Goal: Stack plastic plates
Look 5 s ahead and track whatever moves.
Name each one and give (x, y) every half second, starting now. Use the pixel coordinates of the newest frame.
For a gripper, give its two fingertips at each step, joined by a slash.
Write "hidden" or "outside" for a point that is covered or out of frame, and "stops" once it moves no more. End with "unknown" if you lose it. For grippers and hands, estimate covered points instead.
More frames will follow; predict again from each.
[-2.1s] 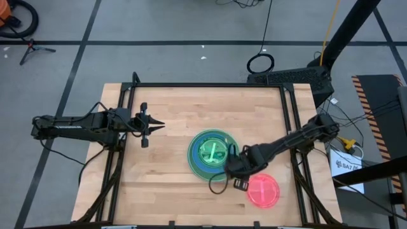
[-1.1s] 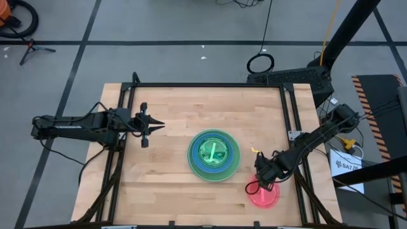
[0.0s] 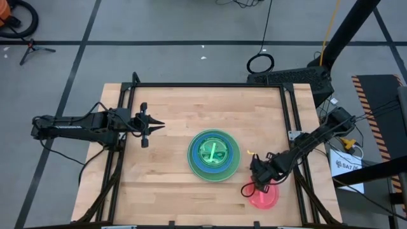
translucent pink plate: (262, 191) (256, 190) (249, 188) (228, 166) (218, 152) (214, 150) (213, 151) (213, 151) (210, 149) (206, 144) (194, 131)
small translucent green plate: (213, 151) (213, 151) (213, 151) (213, 151) (213, 151) (213, 151) (213, 151) (213, 151) (210, 149) (206, 144) (194, 131)
blue plate: (212, 152) (212, 152) (212, 152) (212, 152) (212, 152) (212, 152) (212, 152) (212, 152) (210, 149) (205, 145) (194, 133)
large green plate: (214, 155) (214, 155) (214, 155) (214, 155) (214, 155) (214, 155) (214, 155) (214, 155) (211, 151) (205, 146) (196, 135)
large grey-green plate: (213, 155) (213, 155) (213, 155) (213, 155) (213, 155) (213, 155) (213, 155) (213, 155) (210, 152) (205, 148) (199, 138)
robot's left gripper: (165, 124)/(165, 126) (165, 124)/(165, 126) (165, 124)/(165, 126) (165, 123)/(165, 126) (165, 123)/(165, 126) (165, 123)/(165, 125) (168, 126)/(169, 128) (179, 143)/(179, 146) (182, 159)/(182, 161) stops
robot's right gripper: (261, 178)/(262, 173) (259, 177)/(259, 177) (257, 174)/(257, 174) (240, 157)/(240, 157) (229, 140)/(229, 140) (226, 139)/(228, 137) (226, 147)/(228, 143) (236, 176)/(236, 173) (235, 180)/(235, 180) (222, 168)/(222, 168) (209, 144)/(209, 144)

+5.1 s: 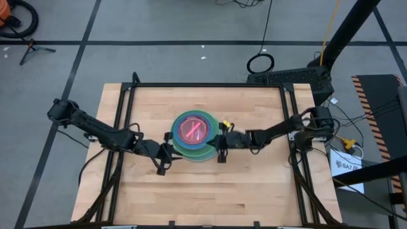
robot's left gripper: (183, 156)/(183, 159) (171, 143)/(170, 145) (162, 133)/(161, 136) (156, 126)/(156, 129) (156, 123)/(156, 126) (158, 129)/(158, 132) stops
robot's right gripper: (207, 143)/(207, 143) (214, 128)/(214, 128) (231, 123)/(231, 123) (243, 121)/(243, 121) (248, 119)/(248, 119) stops

